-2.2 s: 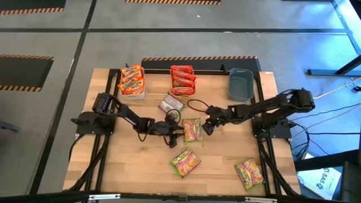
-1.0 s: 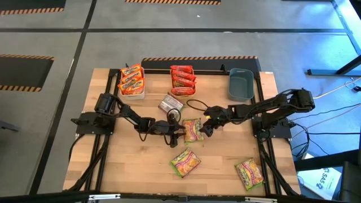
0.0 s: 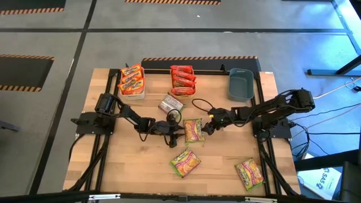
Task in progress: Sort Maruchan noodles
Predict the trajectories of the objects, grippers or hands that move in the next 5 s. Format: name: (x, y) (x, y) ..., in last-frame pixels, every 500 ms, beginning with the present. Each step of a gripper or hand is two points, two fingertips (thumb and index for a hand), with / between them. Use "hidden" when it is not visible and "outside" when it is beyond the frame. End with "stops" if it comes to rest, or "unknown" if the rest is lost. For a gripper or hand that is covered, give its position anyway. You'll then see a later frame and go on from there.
green noodle packet: (193, 130) (193, 130) (193, 130) (193, 130) (192, 129) (197, 122) (228, 99) (242, 85) (242, 85) (237, 84) (236, 85)
gray-green plastic bin: (241, 85) (241, 85) (241, 85) (241, 85) (241, 85) (241, 85) (241, 85) (241, 85) (241, 85) (234, 84) (233, 84)
robot's right gripper: (201, 130)/(205, 126) (200, 129)/(204, 126) (199, 130)/(203, 127) (193, 132)/(197, 129) (191, 130)/(194, 127) (194, 127)/(196, 124) (218, 99)/(220, 95) (237, 79)/(238, 75) (240, 85)/(241, 81) (229, 87)/(230, 83) (230, 80)/(231, 76)

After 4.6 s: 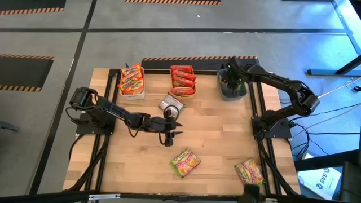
green noodle packet: (236, 84) (236, 86) (228, 89) (222, 87) (223, 80) stops
gray-green plastic bin: (232, 84) (233, 84) (227, 89) (222, 92) (224, 91) (225, 88) (226, 85) stops
human hand: outside outside outside outside (255, 201)/(255, 194) (253, 197)/(251, 188) (252, 192)/(250, 180) outside outside outside outside
robot's left gripper: (182, 126)/(183, 132) (182, 126)/(183, 131) (182, 125)/(183, 131) (182, 125)/(183, 131) (182, 125)/(183, 131) (182, 126)/(182, 132) (182, 126)/(183, 132) (182, 127)/(182, 133) (179, 140)/(179, 146) (170, 161)/(170, 167) (176, 169)/(177, 174)
robot's right gripper: (228, 85)/(229, 80) (231, 83)/(233, 79) (229, 96)/(230, 93) (221, 91)/(223, 88) (223, 85)/(223, 81) (222, 84)/(223, 78) (223, 77)/(224, 69) (218, 88)/(220, 81) (200, 138)/(199, 130) (199, 154)/(199, 146) (198, 160)/(198, 152)

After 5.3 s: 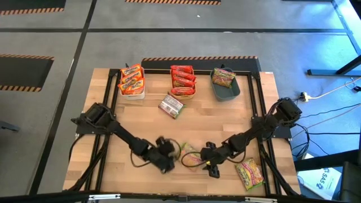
green noodle packet: (191, 157) (191, 156) (191, 156) (191, 156) (191, 156) (190, 156) (188, 142) (192, 115) (216, 82) (223, 80) (225, 81)
robot's left gripper: (176, 151)/(178, 156) (177, 152)/(178, 157) (182, 156)/(184, 161) (181, 157)/(182, 162) (181, 156)/(182, 162) (181, 155)/(183, 161) (176, 161)/(175, 167) (166, 129)/(167, 135) (168, 120)/(168, 126) stops
robot's right gripper: (202, 169)/(202, 161) (202, 159)/(203, 151) (199, 149)/(202, 139) (199, 155)/(203, 149) (194, 157)/(198, 153) (187, 160)/(191, 156) (187, 155)/(188, 152) (190, 119)/(190, 115) (217, 83)/(219, 79) (228, 83)/(228, 80) (226, 88)/(226, 84)

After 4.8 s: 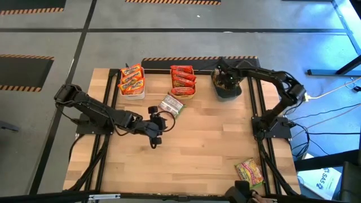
green noodle packet with white back: (171, 106) (171, 106) (171, 106) (171, 106) (171, 106) (171, 106) (172, 108) (175, 119) (177, 128) stops
human hand: (250, 200)/(253, 193) (243, 193)/(249, 187) (246, 194)/(253, 188) (248, 195)/(255, 189) (250, 198)/(256, 191) outside outside outside outside outside outside
robot's left gripper: (167, 120)/(168, 126) (168, 120)/(168, 127) (168, 120)/(168, 126) (168, 120)/(168, 126) (168, 120)/(168, 126) (169, 120)/(170, 126) (170, 107)/(173, 111) (177, 118)/(179, 123) (172, 117)/(174, 122) (169, 114)/(172, 119) (171, 116)/(173, 121)
robot's right gripper: (227, 86)/(228, 83) (224, 86)/(225, 81) (227, 83)/(228, 76) (228, 81)/(229, 74) (226, 80)/(228, 73) (225, 83)/(227, 75) (196, 119)/(197, 111) (194, 124)/(194, 116) (193, 128)/(193, 120) (190, 133)/(190, 126) (187, 138)/(187, 130)

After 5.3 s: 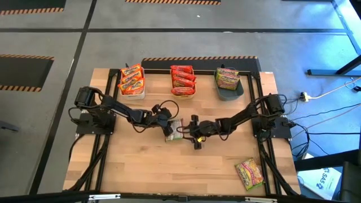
robot's left gripper: (171, 117)/(173, 122) (172, 123)/(174, 127) (166, 123)/(168, 128) (175, 130)/(176, 135) (172, 132)/(174, 137) (169, 124)/(171, 129) (170, 130)/(171, 136) (169, 135)/(170, 140) stops
robot's right gripper: (182, 137)/(182, 129) (176, 132)/(176, 124) (174, 129)/(175, 121) (186, 122)/(187, 114) (189, 130)/(190, 123) (186, 140)/(185, 131) (186, 128)/(187, 123) (183, 131)/(187, 126) (179, 133)/(183, 128) (173, 137)/(177, 132) (174, 135)/(175, 132)

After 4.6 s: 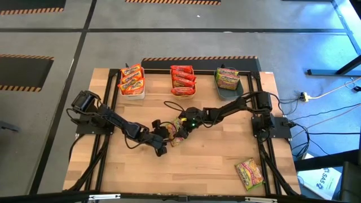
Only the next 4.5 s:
green noodle packet with white back: (175, 131) (174, 131) (188, 118) (216, 92) (226, 83) (227, 86) stops
robot's right gripper: (173, 137)/(176, 132) (174, 135)/(175, 133) (187, 126)/(187, 122) (217, 98)/(218, 94) (230, 87)/(231, 83) (228, 92)/(229, 88) (232, 89)/(234, 82) (233, 89)/(234, 82) (235, 85)/(236, 77) (217, 107)/(219, 100)

